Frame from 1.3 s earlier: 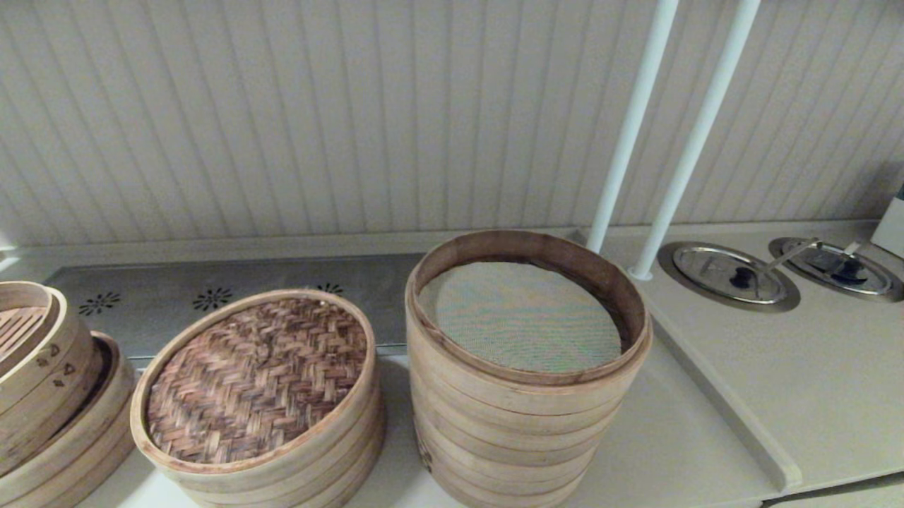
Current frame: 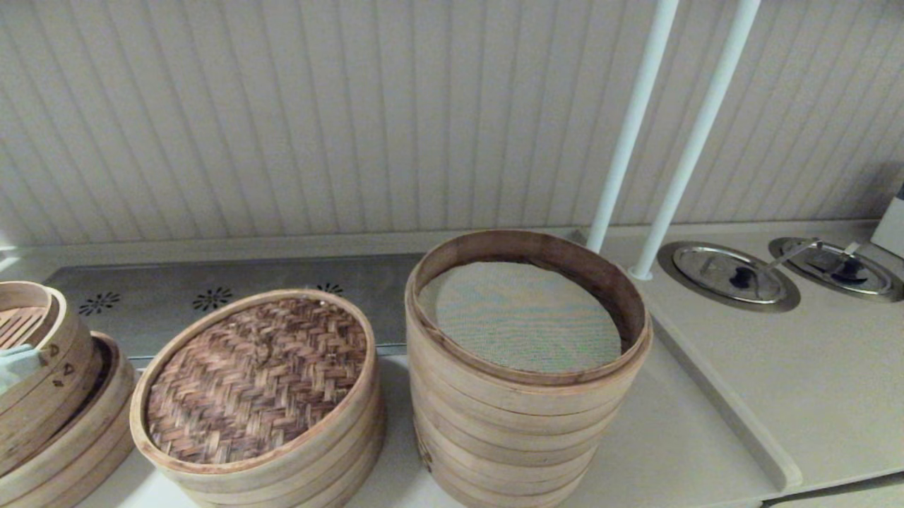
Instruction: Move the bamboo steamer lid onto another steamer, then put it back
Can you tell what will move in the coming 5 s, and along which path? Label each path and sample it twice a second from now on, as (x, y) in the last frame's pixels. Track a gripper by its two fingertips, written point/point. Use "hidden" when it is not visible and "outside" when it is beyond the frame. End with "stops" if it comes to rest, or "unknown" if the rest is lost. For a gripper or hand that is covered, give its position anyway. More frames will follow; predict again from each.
woven bamboo steamer lid: (254, 388) (254, 388) (254, 388) (254, 388) (254, 388) (254, 388) (254, 388) (254, 388) (254, 388) (252, 381) (243, 363)
robot's left gripper: (66, 353)/(68, 354) (242, 374)/(244, 375) (245, 356)/(298, 355) (258, 351)/(327, 347) (254, 349)/(328, 341) (245, 333)/(323, 331) (246, 338)/(325, 337) (252, 340)/(317, 340) (284, 345)/(286, 345) (285, 337)/(287, 337) (278, 314)/(280, 313)

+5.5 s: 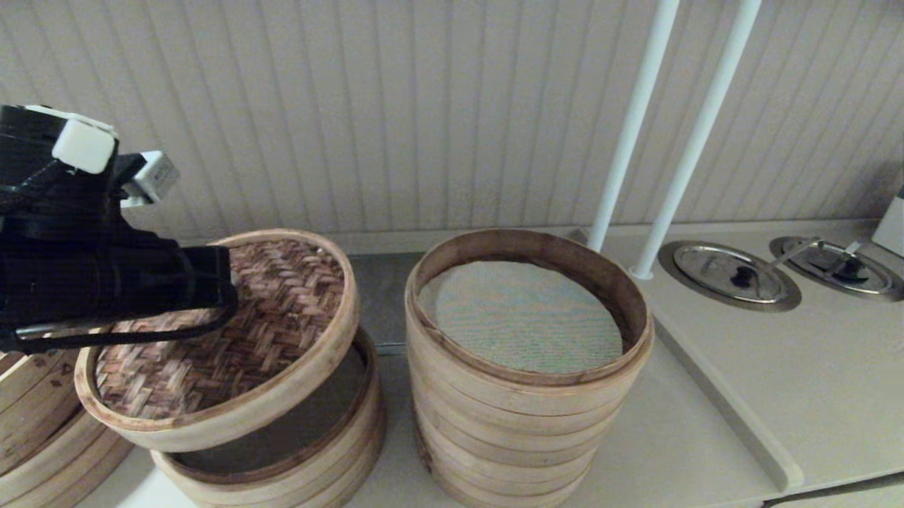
woven bamboo steamer lid: (218, 339) (191, 275) (237, 210) (342, 218) (447, 226) (500, 261) (506, 271) (526, 286) (529, 292) (531, 295) (538, 298)
robot's left gripper: (255, 279)/(257, 279) (228, 204)/(230, 203) (282, 132)/(285, 131) (396, 128)/(398, 127) (484, 150)/(486, 149) (530, 194)/(532, 194) (546, 207)/(549, 207) (566, 222)/(568, 222) (569, 231)/(571, 232) (582, 238)/(584, 238) (588, 237)/(590, 238)

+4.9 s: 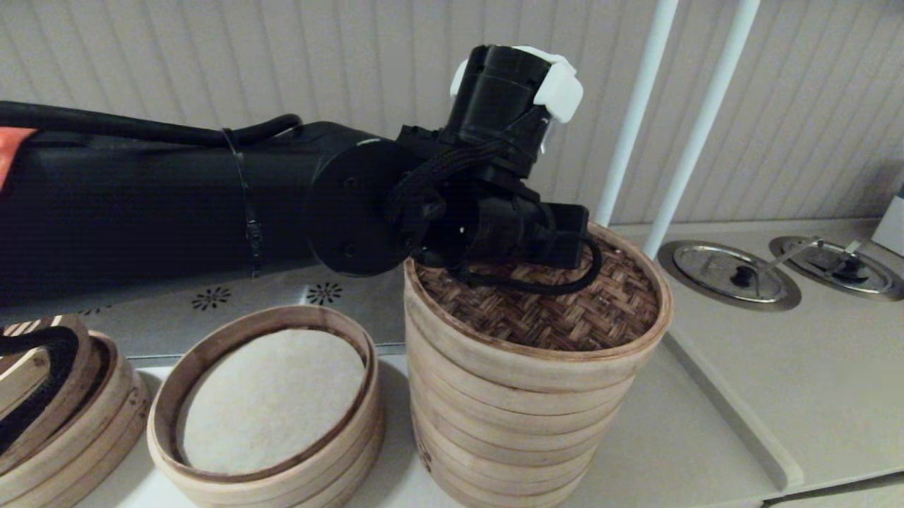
robot's left gripper: (588, 237)/(590, 237) (586, 238)/(588, 239) (581, 245)/(584, 245) (556, 240)/(609, 247) (513, 189)/(603, 192) (415, 153)/(419, 153) (168, 238)/(170, 238) (69, 431)/(71, 431) (27, 506)/(29, 506) outside outside

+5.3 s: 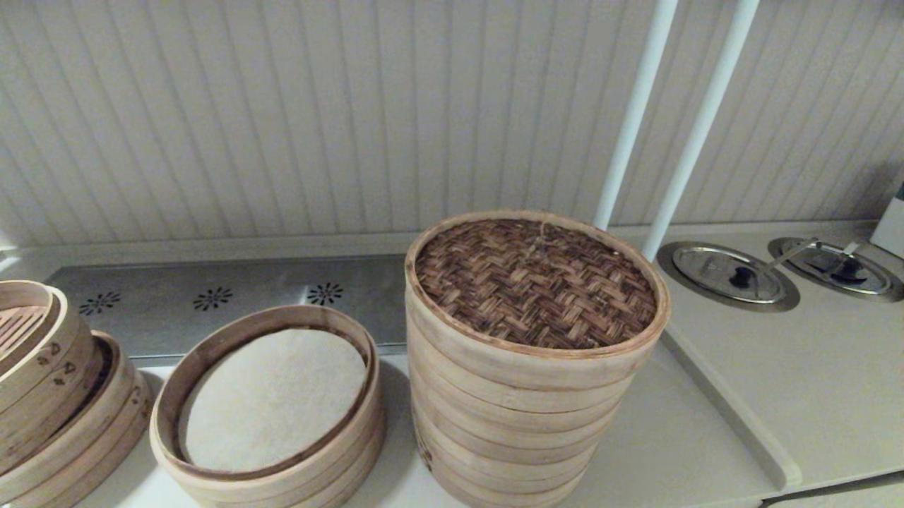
robot's left gripper: outside (38, 504)/(40, 503) (54, 498)/(56, 498) outside outside outside outside outside outside (295, 148)/(296, 149) (523, 232)/(524, 233)

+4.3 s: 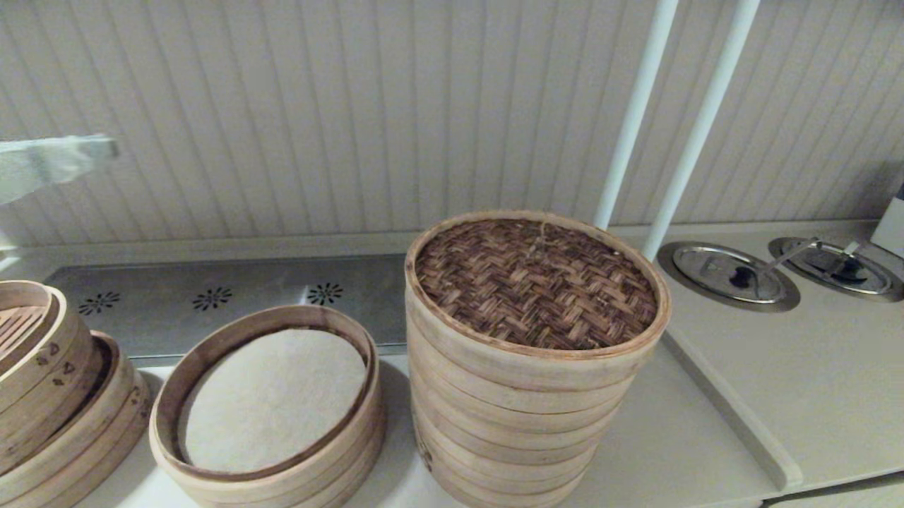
woven bamboo steamer lid: (538, 298) (538, 298) (538, 298) (538, 298) (538, 298) (538, 298) (538, 298) (538, 298) (538, 292) (524, 282) (483, 265)
robot's left gripper: (144, 150)/(145, 150) (429, 182)/(430, 183) (568, 274)/(572, 276) (554, 250)/(615, 279) (548, 242)/(630, 280) (547, 244)/(619, 278) (577, 261)/(579, 262) (577, 260)/(578, 260) (576, 239)/(578, 240) (572, 226)/(574, 227) (566, 207)/(568, 208)

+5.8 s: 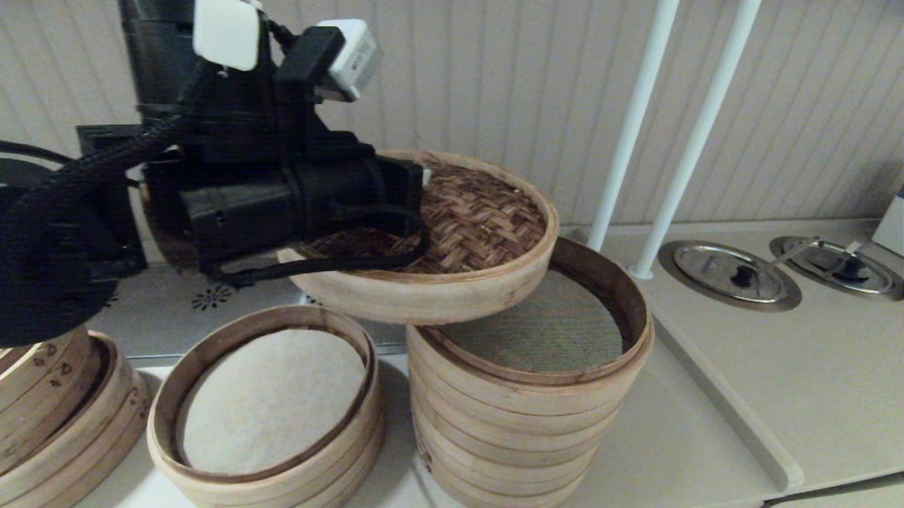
woven bamboo steamer lid: (417, 237) (309, 267) (202, 296) (187, 360) (199, 391) (226, 368) (245, 359) (251, 369) (244, 381) (247, 384) (251, 385)
robot's left gripper: (453, 174)/(454, 175) (320, 177)/(321, 178) (251, 230)/(253, 230) (238, 302)/(239, 303) (246, 328)/(247, 328) (269, 311)/(270, 312) (286, 310)/(287, 310) (290, 327)/(291, 327) (276, 340)/(277, 340) (278, 342)/(279, 342) (283, 345)/(284, 345)

